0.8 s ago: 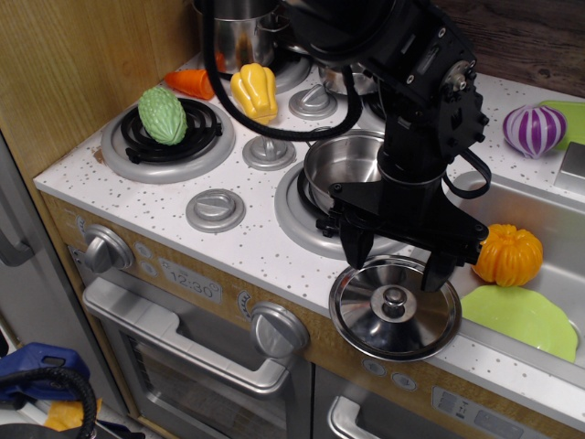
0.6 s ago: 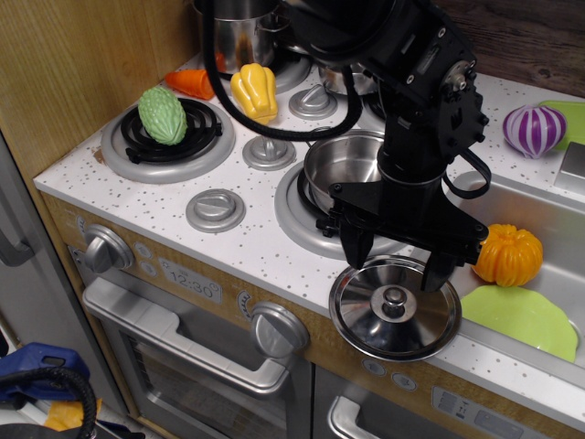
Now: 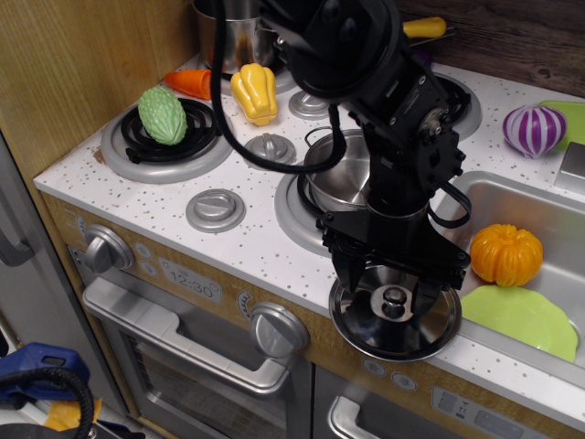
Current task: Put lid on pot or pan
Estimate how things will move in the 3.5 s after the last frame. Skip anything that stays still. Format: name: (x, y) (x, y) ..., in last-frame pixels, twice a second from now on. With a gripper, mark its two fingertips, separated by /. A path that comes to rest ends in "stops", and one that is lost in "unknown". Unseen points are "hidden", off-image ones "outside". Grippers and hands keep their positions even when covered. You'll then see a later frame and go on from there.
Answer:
round steel lid: (395, 308) (394, 309) (387, 314) (380, 283) (376, 217) (364, 163) (358, 160) (359, 173)
black robot gripper: (349, 292)/(419, 314) (365, 301)/(415, 317) (369, 305)/(404, 317) (367, 274)/(398, 284) (361, 209)/(394, 221) (352, 154)/(381, 166) (346, 152)/(373, 161) (347, 166)/(374, 174)

